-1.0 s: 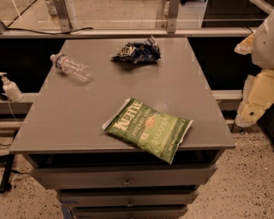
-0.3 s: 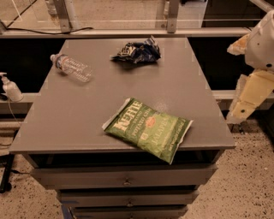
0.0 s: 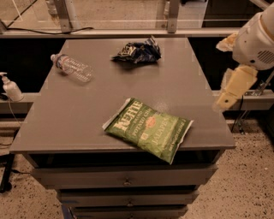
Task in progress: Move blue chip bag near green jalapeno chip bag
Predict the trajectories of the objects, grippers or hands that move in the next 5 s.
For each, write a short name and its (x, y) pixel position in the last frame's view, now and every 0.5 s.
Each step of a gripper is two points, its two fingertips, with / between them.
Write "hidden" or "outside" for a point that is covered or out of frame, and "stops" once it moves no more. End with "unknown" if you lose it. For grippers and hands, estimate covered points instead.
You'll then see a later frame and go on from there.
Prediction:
blue chip bag: (138, 52) (138, 52) (138, 52) (138, 52) (138, 52) (138, 52) (138, 52) (138, 51) (138, 50) (144, 53) (151, 56)
robot gripper: (217, 109)/(217, 47) (194, 91)/(201, 39) (180, 83)/(191, 37) (170, 82)/(183, 37) (160, 76)/(174, 32) (153, 69)/(167, 30) (149, 64)/(162, 32) (151, 60)/(159, 41) (153, 56)/(157, 49) (161, 56)/(164, 50) (168, 56)/(170, 50)

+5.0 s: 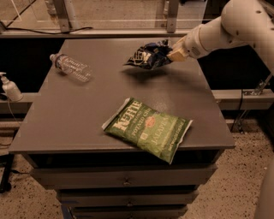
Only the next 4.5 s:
blue chip bag: (151, 56) (161, 66) (172, 77) (177, 84) (175, 89) (173, 92) (173, 93) (171, 98) stops
robot gripper: (168, 56)/(170, 50) (180, 66)/(182, 59) (191, 75)/(194, 68) (198, 85)/(200, 77) (197, 89)/(199, 81) (195, 91)/(197, 83) (195, 91)/(197, 83) (192, 106)/(201, 71) (194, 115)/(206, 61) (202, 112)/(217, 57)

